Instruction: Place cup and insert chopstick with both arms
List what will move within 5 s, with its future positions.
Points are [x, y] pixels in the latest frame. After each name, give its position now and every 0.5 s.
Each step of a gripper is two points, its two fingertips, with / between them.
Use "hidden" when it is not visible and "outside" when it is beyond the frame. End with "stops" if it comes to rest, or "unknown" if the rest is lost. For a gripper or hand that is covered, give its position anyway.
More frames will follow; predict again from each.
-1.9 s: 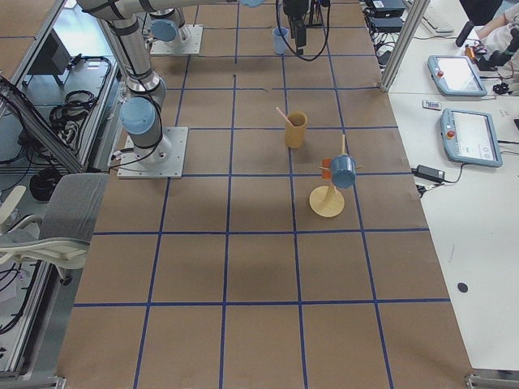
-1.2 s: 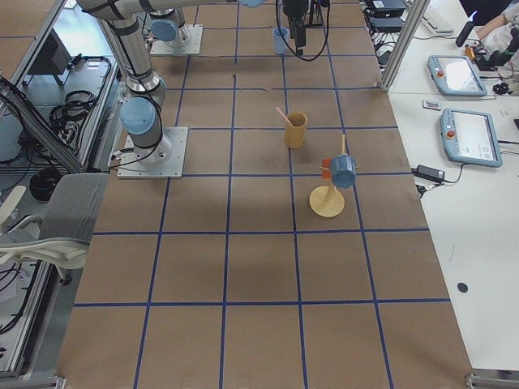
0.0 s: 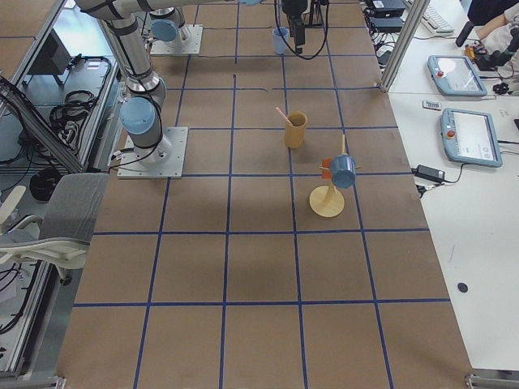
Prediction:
robot's left gripper: outside outside outside outside outside/[281, 2] [284, 17]/[284, 27] [282, 27]/[282, 37] [282, 34]/[282, 38] [286, 33]/[287, 34] [286, 44]/[286, 44] [285, 61]/[285, 62]
robot's right gripper: [294, 37]/[299, 53] [294, 38]/[299, 54] [294, 38]/[298, 54] [293, 40]/[298, 56] [294, 48]/[299, 64] [294, 61]/[299, 78] [287, 84]/[291, 101] [283, 104]/[289, 120] [280, 107]/[287, 122] [280, 111]/[285, 121] [279, 114]/[281, 118]

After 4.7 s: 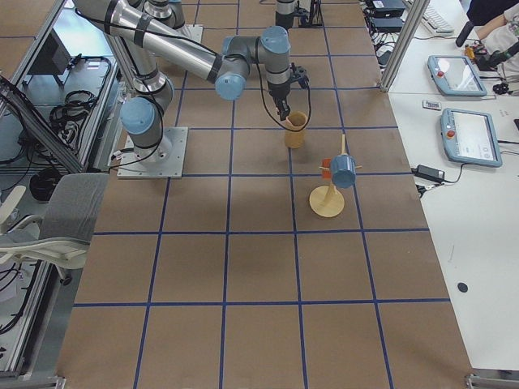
pink chopstick: [290, 122] [291, 118] [293, 114] [294, 107] [294, 92] [284, 75] [274, 59] [271, 55] [271, 58] [271, 61] [271, 64]
robot's left gripper: [284, 51]/[284, 51] [284, 66]/[284, 67] [277, 73]/[277, 73] [279, 65]/[280, 75] [287, 30]/[288, 40] outside/[283, 1] outside stops
robot's right gripper: [280, 113]/[284, 120] [279, 114]/[280, 116] [279, 111]/[280, 113] [284, 95]/[284, 97] [284, 76]/[285, 78] [275, 51]/[275, 52] [263, 37]/[263, 39] [261, 35]/[261, 36] [261, 37]/[261, 38] [261, 41]/[261, 43] [262, 46]/[262, 47]

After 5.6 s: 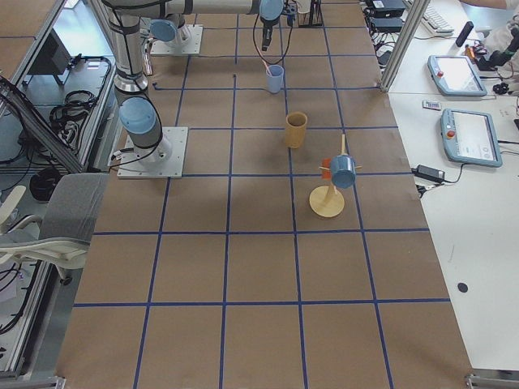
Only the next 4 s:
robot's right gripper: [264, 47]/[264, 50] [277, 35]/[277, 46] [297, 35]/[300, 49] [299, 33]/[303, 49] [300, 37]/[303, 53] [297, 42]/[302, 58] stops

